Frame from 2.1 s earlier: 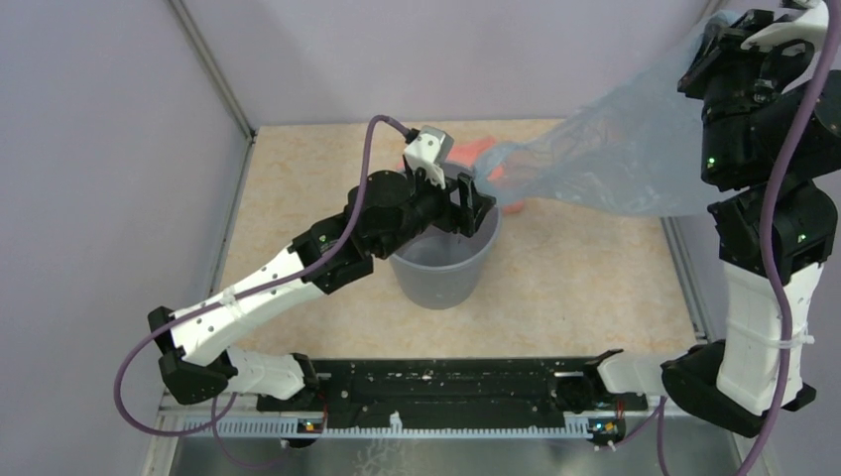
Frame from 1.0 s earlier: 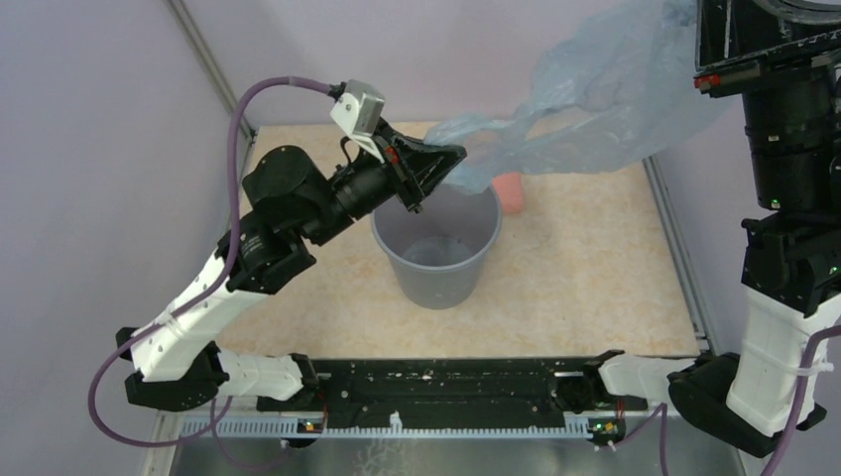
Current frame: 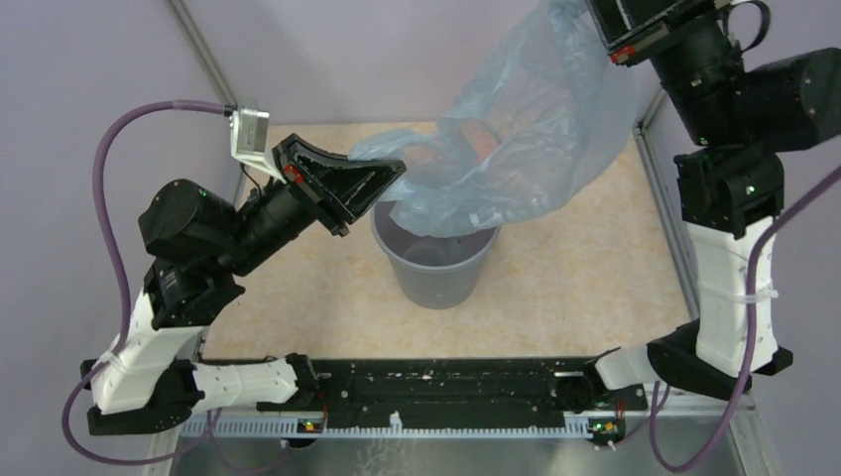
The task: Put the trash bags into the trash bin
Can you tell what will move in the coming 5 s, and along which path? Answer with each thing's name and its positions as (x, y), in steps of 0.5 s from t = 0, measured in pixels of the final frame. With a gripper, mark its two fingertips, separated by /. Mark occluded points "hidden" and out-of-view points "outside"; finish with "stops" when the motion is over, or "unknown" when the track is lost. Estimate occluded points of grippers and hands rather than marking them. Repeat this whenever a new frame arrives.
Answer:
translucent blue plastic bag: (510, 145) (451, 160) (437, 158) (430, 156) (424, 156) (420, 159) (411, 176) (411, 185) stops
robot's left gripper: (402, 161)/(402, 161) (363, 155)/(363, 155) (338, 166)/(338, 166) (335, 174)/(335, 174) (331, 176)/(331, 176) (332, 176)/(332, 176) (337, 176)/(337, 176) (343, 176)/(343, 176) (347, 178)/(347, 178) stops
robot's right gripper: outside (431, 23)/(431, 23) (425, 62)/(444, 52) (500, 83)/(542, 71) (513, 125)/(547, 121) (498, 138)/(512, 134) (448, 199)/(453, 196) (453, 214)/(471, 207) (474, 190)/(498, 181) (484, 154)/(509, 152) (472, 154)/(482, 153)

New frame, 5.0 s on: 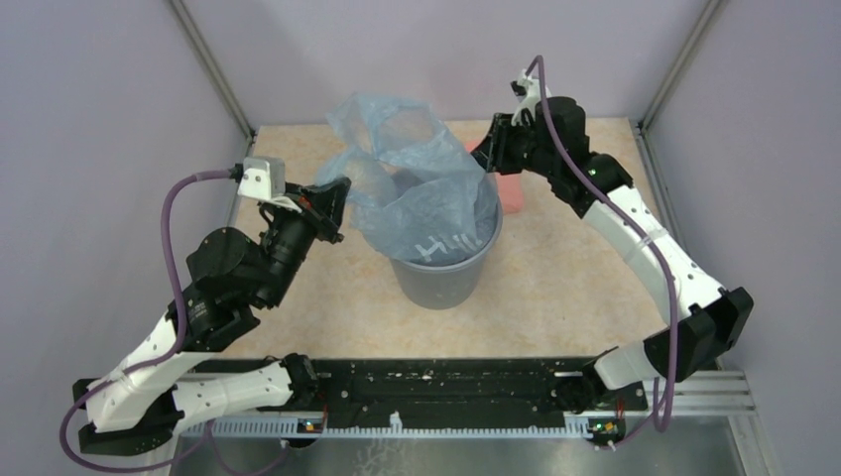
translucent blue plastic bag: (413, 185) (409, 185) (409, 193) (416, 192) (424, 191) (428, 196) (428, 201) (427, 204) (426, 204) (434, 201) (433, 201)
robot's left gripper: (350, 178)/(350, 178) (352, 179)/(352, 179) (354, 181)/(354, 181) (372, 182)/(372, 182) (385, 184)/(385, 184) (385, 182)/(385, 182) (395, 192)/(395, 192) (399, 192)/(399, 192) (380, 206)/(380, 206) (354, 238)/(354, 238) (344, 246)/(344, 246)
robot's right gripper: (472, 154)/(482, 153) (463, 170)/(469, 169) (459, 201)/(465, 200) (481, 187)/(504, 182) (474, 204)/(500, 192) (471, 219)/(487, 212) (449, 220)/(475, 200) (424, 224)/(449, 205) (453, 179)/(453, 179) (497, 138)/(497, 138) (487, 135)/(487, 135)

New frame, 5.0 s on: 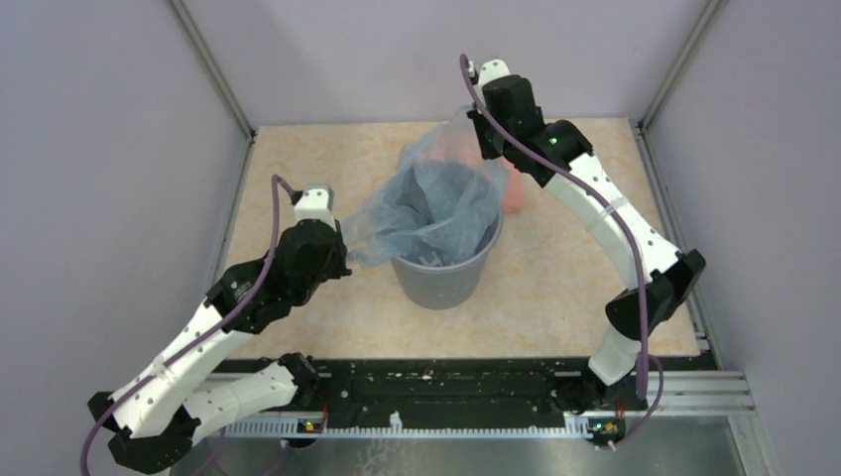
robot's left gripper: (344, 246)/(344, 246) (351, 252)/(351, 252) (355, 250)/(355, 250) (357, 250)/(357, 250) (357, 250)/(357, 250) (359, 254)/(359, 254) (368, 264)/(368, 264) (374, 263)/(374, 263) stops
robot's right gripper: (487, 137)/(487, 137) (488, 154)/(507, 146) (451, 163)/(483, 128) (415, 173)/(431, 135) (410, 152)/(411, 148) (403, 144)/(403, 144) (403, 148)/(417, 132) (459, 143)/(492, 126) (476, 180)/(499, 171) (499, 188)/(502, 187) (514, 203)/(514, 203)

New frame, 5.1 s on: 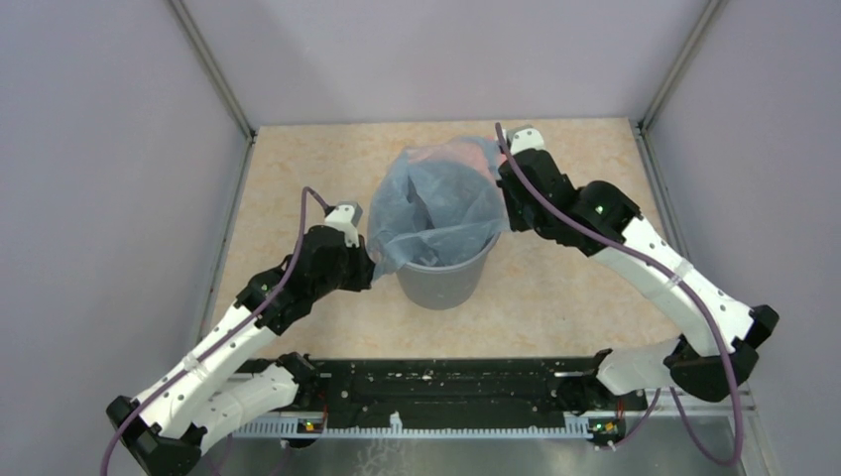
translucent blue plastic bag: (436, 206) (438, 216) (440, 220) (441, 226) (443, 224) (445, 219) stops
robot's left gripper: (377, 267)/(377, 267) (381, 280)/(381, 280) (386, 275)/(386, 275) (382, 276)/(382, 276) (381, 269)/(381, 269) (384, 253)/(384, 253) (388, 239)/(388, 239) (386, 245)/(386, 245) (382, 259)/(382, 259) stops
robot's right gripper: (515, 207)/(515, 207) (511, 236)/(511, 236) (511, 237)/(511, 237) (515, 241)/(515, 241) (511, 230)/(538, 226) (512, 187)/(537, 183) (508, 180)/(517, 178) (514, 188)/(514, 188) (514, 204)/(514, 204) (515, 203)/(537, 206) (508, 230)/(528, 234)

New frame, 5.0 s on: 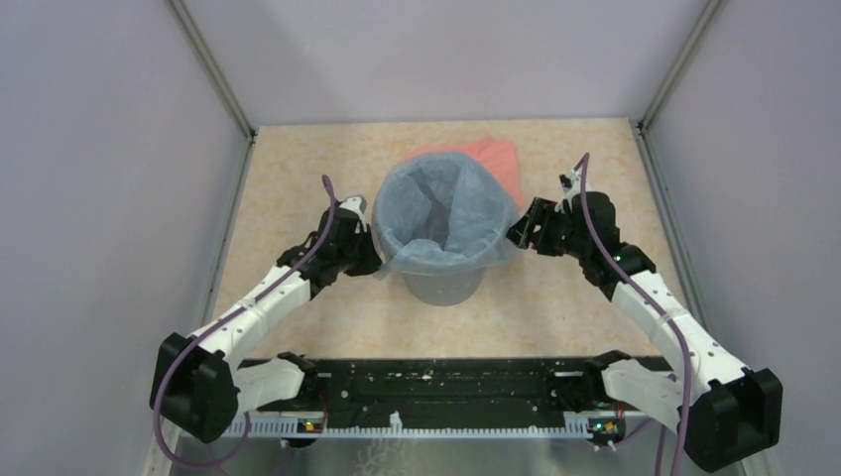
translucent blue plastic bag: (443, 214) (444, 216) (446, 219) (447, 221) (448, 226) (448, 229) stops
robot's left gripper: (380, 261)/(380, 261) (381, 262)/(381, 262) (379, 263)/(379, 263) (376, 264)/(376, 264) (374, 275)/(374, 275) (367, 278)/(367, 278) (364, 276)/(364, 276) (363, 275)/(364, 275) (361, 270)/(367, 268) (370, 274)/(373, 273) (383, 276)/(386, 275)
robot's right gripper: (508, 231)/(527, 236) (507, 230)/(512, 232) (521, 247)/(521, 247) (534, 256)/(534, 256) (542, 258)/(542, 258) (544, 253)/(544, 253) (542, 258)/(542, 258) (538, 255)/(550, 260) (542, 219)/(565, 229) (509, 172)/(538, 175) (438, 196)/(464, 185)

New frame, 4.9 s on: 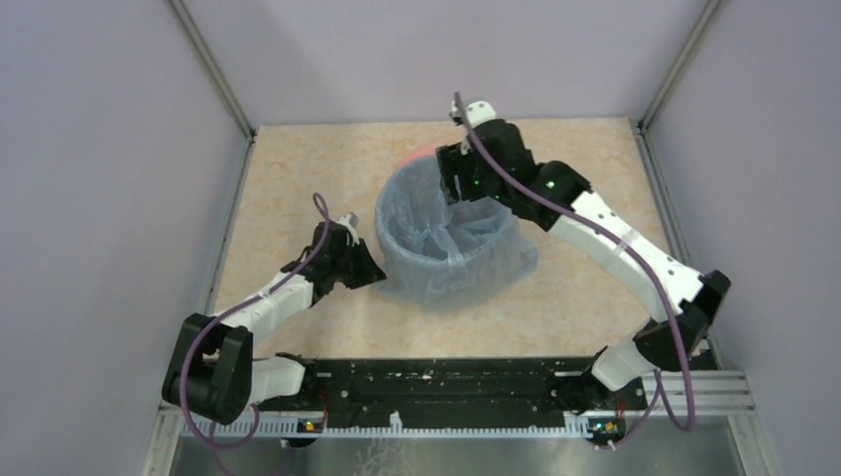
translucent blue plastic bag: (449, 234) (449, 237) (446, 236) (444, 232) (444, 230) (444, 228) (444, 226) (443, 223) (439, 220) stops
robot's right gripper: (443, 184)/(470, 174) (438, 228)/(468, 206) (439, 245)/(469, 222) (438, 248)/(467, 226) (439, 251)/(469, 230) (438, 253)/(467, 232) (439, 255)/(468, 235) (441, 259)/(468, 237) (440, 263)/(465, 241) stops

